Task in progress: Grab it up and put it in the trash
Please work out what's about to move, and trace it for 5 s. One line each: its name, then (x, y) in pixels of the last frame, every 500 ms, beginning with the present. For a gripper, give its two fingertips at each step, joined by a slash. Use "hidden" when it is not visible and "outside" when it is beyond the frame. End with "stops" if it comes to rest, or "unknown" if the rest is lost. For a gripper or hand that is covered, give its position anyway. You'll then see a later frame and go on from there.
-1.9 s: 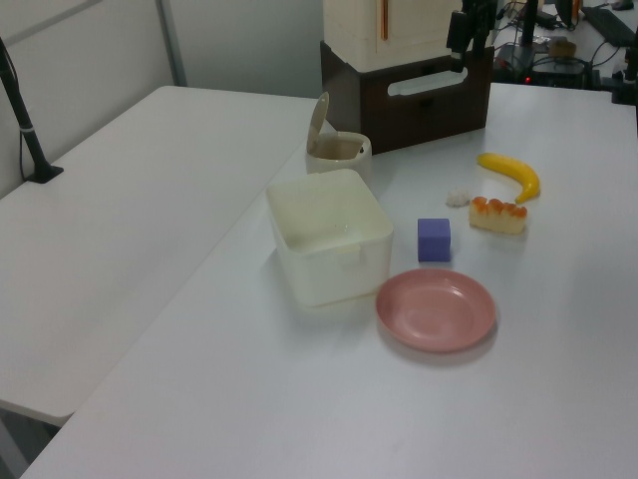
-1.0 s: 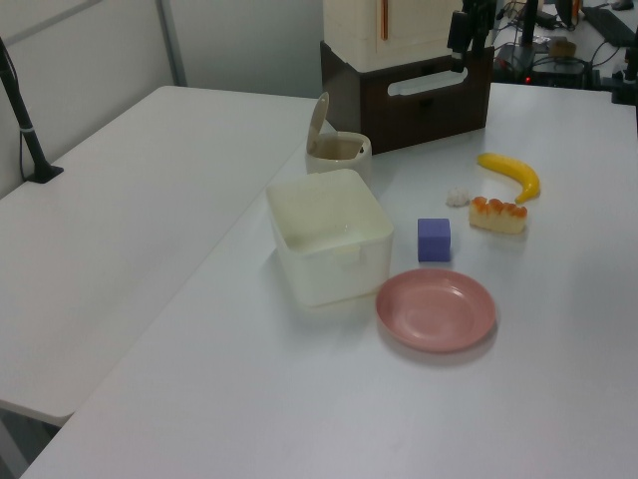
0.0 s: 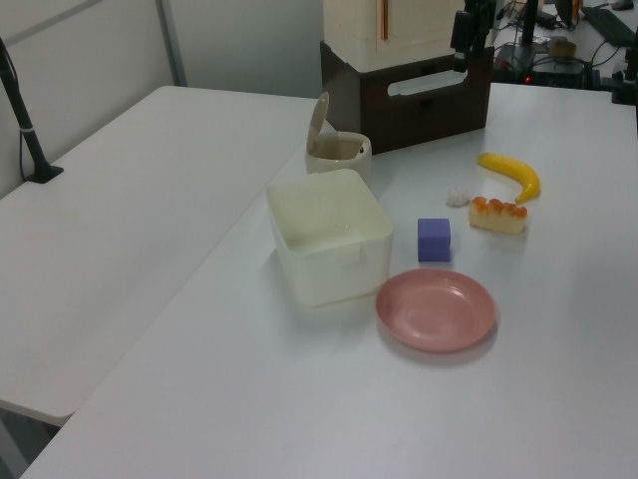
gripper: (476, 57)/(460, 71) (476, 57)/(460, 71) (477, 60)/(460, 74) (477, 65)/(461, 79) (474, 72)/(460, 88) (449, 112)/(430, 135) (459, 140)/(444, 168) (455, 175)/(441, 205) (454, 174)/(442, 204) (459, 184)/(451, 214) (454, 194)/(453, 200)

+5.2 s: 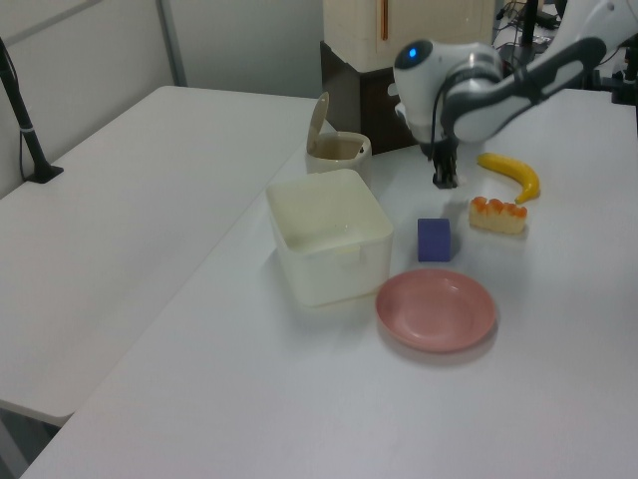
crumpled white paper ball: (457, 181) (453, 132) (434, 103) (401, 101) (370, 117) (351, 122) (344, 138) (343, 146) hidden hidden hidden
gripper: (453, 183)/(452, 189) (448, 134)/(447, 139) (429, 105)/(427, 108) (398, 100)/(394, 103) (367, 115)/(361, 116) (349, 120)/(342, 121) (345, 134)/(338, 135) (352, 131)/(332, 135) (365, 131)/(344, 144) (398, 107)/(387, 127) (436, 58)/(428, 76)

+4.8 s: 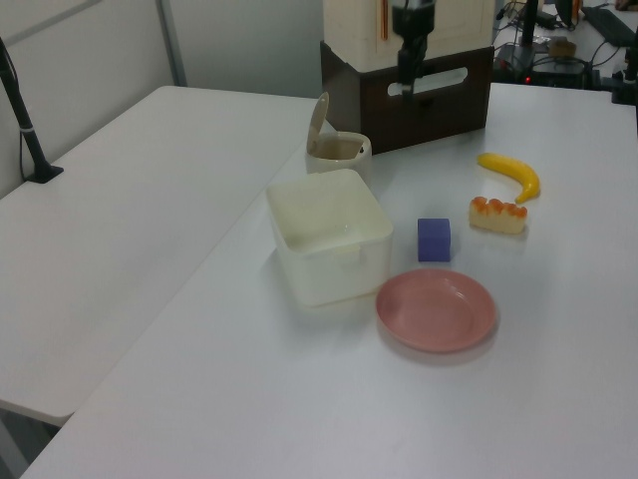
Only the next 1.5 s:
gripper: (418, 78)/(408, 99) (456, 41)/(448, 57) (460, 50)/(446, 65) (477, 52)/(462, 67)

